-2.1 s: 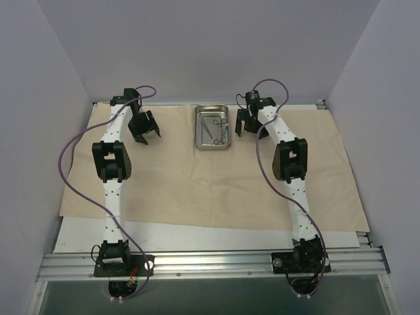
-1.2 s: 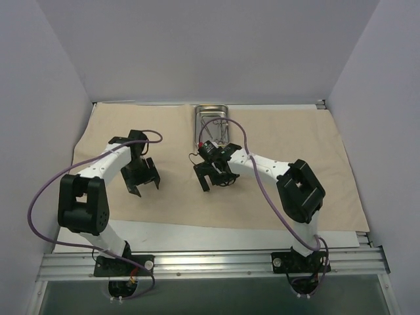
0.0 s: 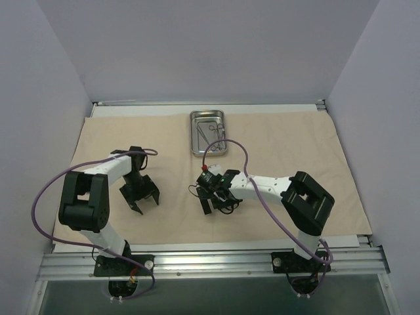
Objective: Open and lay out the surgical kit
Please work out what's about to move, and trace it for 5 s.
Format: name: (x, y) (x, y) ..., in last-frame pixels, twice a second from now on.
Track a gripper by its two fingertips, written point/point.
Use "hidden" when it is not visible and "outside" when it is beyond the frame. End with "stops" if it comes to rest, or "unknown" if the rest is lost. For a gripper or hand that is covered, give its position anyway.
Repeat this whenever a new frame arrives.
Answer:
robot's left gripper: (142, 214)/(157, 205) (139, 185)/(156, 176) (140, 180)/(156, 172) (134, 176)/(150, 169) (134, 164)/(150, 157) (131, 167)/(147, 160) (130, 156)/(145, 148) (131, 156)/(146, 148) (129, 154)/(144, 146) (134, 161)/(149, 153) (134, 162)/(150, 155)
robot's right gripper: (210, 211)/(230, 204) (236, 175)/(258, 175) (249, 197)/(270, 200) (256, 187)/(277, 191) (275, 174)/(295, 180) (291, 172)/(311, 182) (279, 146)/(298, 153) (284, 149)/(302, 157) (282, 158)/(301, 167) (266, 192)/(286, 199) (266, 192)/(287, 199)

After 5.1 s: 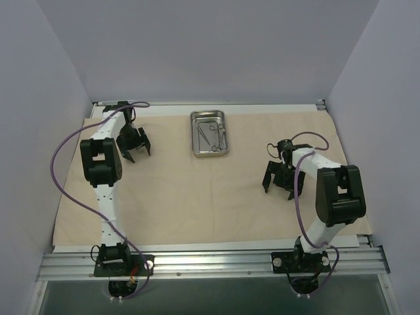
robot's left gripper: (134, 162)/(149, 155) (125, 154)/(142, 145) (108, 167)/(125, 159) (97, 177)/(112, 168) (94, 176)/(110, 166) (109, 181)/(119, 174) (121, 193)/(131, 188) (146, 149)/(161, 141) (182, 143)/(197, 136) (185, 142)/(200, 137) (192, 144)/(195, 143)
robot's right gripper: (266, 192)/(287, 199) (255, 149)/(275, 154) (244, 146)/(263, 149) (258, 149)/(277, 154) (262, 148)/(281, 153) (240, 147)/(259, 149) (236, 148)/(255, 149) (238, 142)/(257, 144) (244, 146)/(264, 147) (251, 146)/(270, 149) (251, 150)/(271, 153)

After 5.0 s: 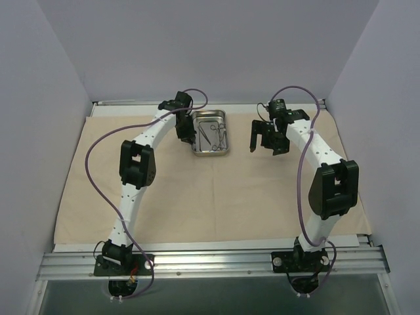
steel instrument tray: (210, 133) (209, 132) (206, 131) (197, 147) (186, 166) (187, 172) stops
steel tweezers: (205, 135) (203, 134) (200, 132) (191, 148) (184, 167) (184, 173) (184, 175) (184, 175) (184, 175) (184, 174) (189, 165)
steel surgical scissors: (221, 140) (221, 139) (217, 137) (207, 154) (198, 175) (198, 181) stops
ring-handled steel forceps: (218, 134) (217, 133) (213, 131) (205, 147) (195, 165) (195, 170) stops
ring-handled steel forceps: (220, 140) (220, 140) (217, 138) (207, 154) (197, 173) (197, 179) stops
thin steel scalpel handle: (199, 138) (199, 137) (195, 135) (185, 151) (174, 170) (174, 176) stops
robot's left gripper: (192, 143)/(195, 142) (194, 141)/(195, 141) (191, 137)/(191, 136) (181, 153)/(181, 153) (168, 175)/(168, 175) (168, 182)/(169, 182) (161, 183)/(173, 180) (176, 172)/(186, 169) (183, 177)/(191, 174) (186, 177)/(188, 176) (186, 173)/(186, 173)
robot's right gripper: (251, 150)/(271, 153) (251, 151)/(271, 154) (251, 152)/(270, 155) (249, 152)/(268, 154) (243, 155)/(262, 157) (232, 157)/(251, 157) (227, 157)/(246, 156) (228, 156)/(247, 155) (235, 158)/(254, 158) (235, 157)/(255, 157) (234, 150)/(253, 150)

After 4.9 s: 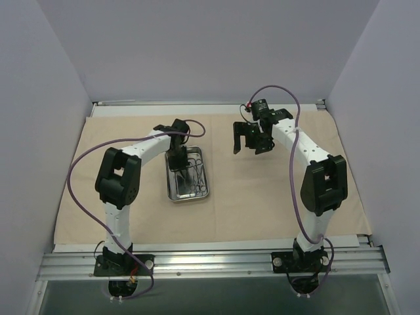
steel tweezers: (184, 173) (200, 148) (210, 149) (215, 147) (216, 147) (218, 148) (253, 147) hidden hidden hidden hidden
robot's left gripper: (185, 177)/(185, 177) (204, 153)/(204, 153) (214, 153)/(214, 153) (216, 151)/(216, 151) (217, 151)/(217, 151) (215, 153)/(217, 149) (181, 155)/(191, 153) (166, 169)/(175, 168) (165, 169)/(174, 168) (167, 166)/(176, 163) (168, 170)/(176, 167)
robot's right gripper: (235, 151)/(254, 152) (225, 141)/(239, 142) (220, 136)/(225, 138) (218, 140)/(221, 142) (215, 143)/(217, 144) (215, 143)/(215, 143) (251, 141)/(251, 141) (284, 143)/(285, 143) (299, 143)/(299, 143) (297, 138)/(297, 138) (294, 142)/(295, 141)

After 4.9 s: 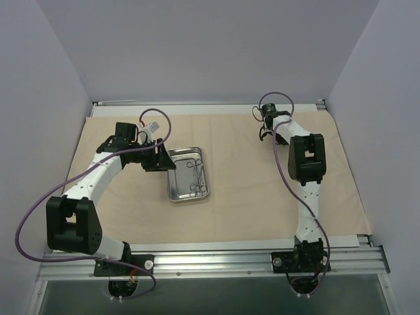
robot's left gripper: (167, 169)/(176, 167) (167, 175)/(175, 172) (167, 175)/(175, 171) (167, 174)/(175, 171) (167, 175)/(175, 171) (167, 175)/(175, 171) (168, 175)/(177, 171) (180, 165)/(190, 163) (185, 176)/(196, 175) (185, 176)/(196, 175) (182, 177)/(192, 176)
robot's right gripper: (294, 143)/(294, 143) (298, 121)/(298, 121) (309, 123)/(310, 122) (300, 128)/(300, 128) (297, 133)/(298, 132) (296, 134)/(298, 132) (273, 122)/(282, 116) (237, 138)/(251, 136) (248, 144)/(262, 143) (259, 147)/(273, 147) (259, 147)/(273, 147)

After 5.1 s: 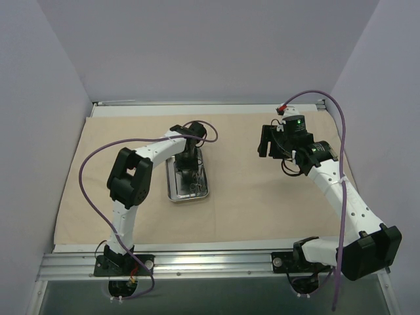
steel surgical scissors: (198, 182) (198, 182) (198, 182) (196, 182) (181, 175) (192, 160) (204, 144) (207, 142) (210, 141) (212, 139) (235, 136)
robot's left gripper: (183, 176)/(192, 176) (185, 175)/(195, 175) (187, 178)/(197, 177) (192, 179)/(192, 179) (179, 164)/(179, 164) (191, 149)/(191, 149) (204, 134)/(204, 134) (210, 128)/(210, 128) (213, 128)/(213, 128) (213, 128)/(213, 127) (171, 137)/(177, 134)
robot's right gripper: (259, 147)/(273, 147) (259, 147)/(273, 147) (258, 148)/(273, 148) (258, 149)/(273, 149) (251, 148)/(264, 147) (227, 141)/(235, 140) (215, 143)/(218, 141) (211, 145)/(214, 142) (210, 144)/(211, 143) (209, 145)/(209, 144) (227, 131)/(228, 131)

